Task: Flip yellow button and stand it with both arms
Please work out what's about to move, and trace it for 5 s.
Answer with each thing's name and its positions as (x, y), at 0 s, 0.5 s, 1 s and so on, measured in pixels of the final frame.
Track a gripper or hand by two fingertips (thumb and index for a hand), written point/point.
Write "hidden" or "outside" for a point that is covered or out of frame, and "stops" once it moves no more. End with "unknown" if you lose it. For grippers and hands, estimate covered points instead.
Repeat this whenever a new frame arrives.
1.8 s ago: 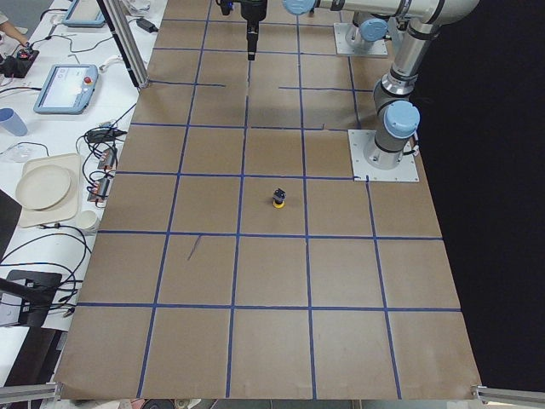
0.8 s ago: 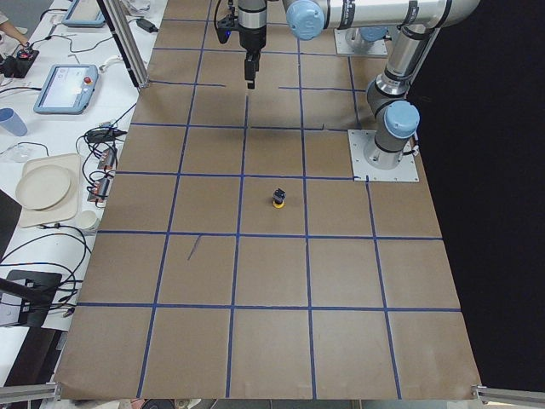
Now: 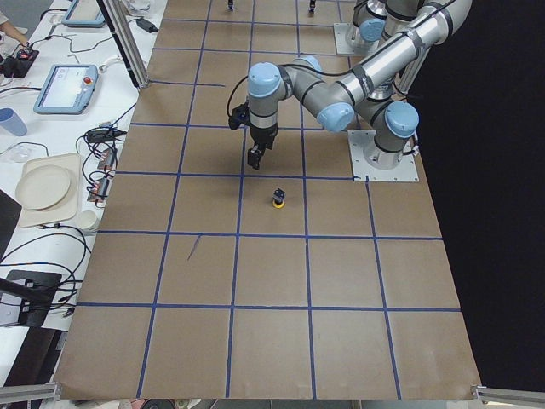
yellow and black push button: (278, 199) (278, 199) (278, 199) (278, 199) (278, 199) (278, 199) (278, 199) (278, 189) (278, 180) hidden hidden
human hand: (27, 43)/(26, 47) (26, 36)/(22, 39) (26, 30)/(19, 32) (26, 30)/(19, 32) (26, 30)/(19, 32) (26, 30)/(19, 32) (26, 30)/(19, 32) (27, 36)/(23, 40) (28, 43)/(27, 47) stops
robot's left gripper: (258, 168)/(270, 149) (267, 195)/(282, 178) (266, 203)/(282, 187) (272, 205)/(287, 188) (275, 205)/(288, 188) (274, 202)/(286, 188) (276, 196)/(281, 190) (276, 193)/(281, 187) (272, 165)/(278, 159) (263, 109)/(267, 101) (262, 47)/(264, 37)

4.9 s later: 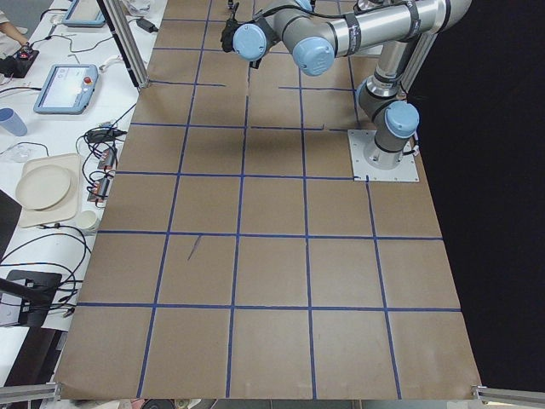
robot's left gripper: (261, 55)/(263, 45) (265, 19)/(266, 9) outside outside outside outside outside outside outside outside outside

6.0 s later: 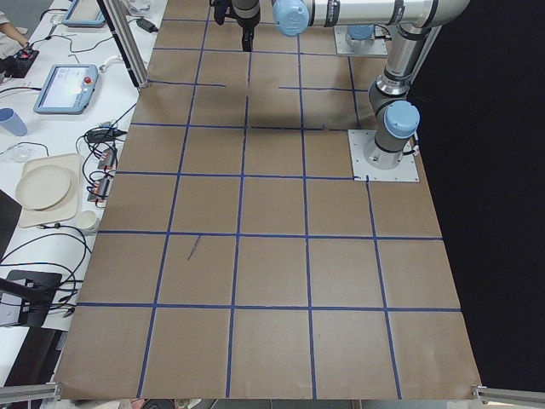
robot's left gripper: (250, 51)/(253, 26) (249, 62)/(251, 42) (250, 66)/(251, 49) (251, 63)/(253, 46) (252, 53)/(255, 36) (252, 52)/(254, 35) (252, 52)/(255, 35) (252, 51)/(254, 34) (252, 52)/(254, 35) (251, 62)/(251, 44) (251, 63)/(252, 45)
robot's right gripper: outside outside outside outside (270, 0)/outside (271, 2)/outside (271, 1)/outside outside outside outside outside

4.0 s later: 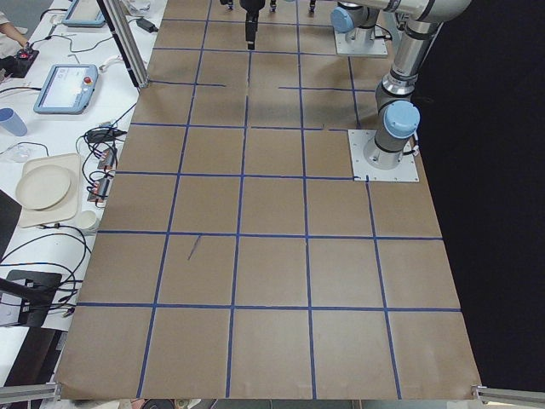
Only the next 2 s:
robot's left gripper: (252, 52)/(254, 35) (251, 61)/(251, 44) stops

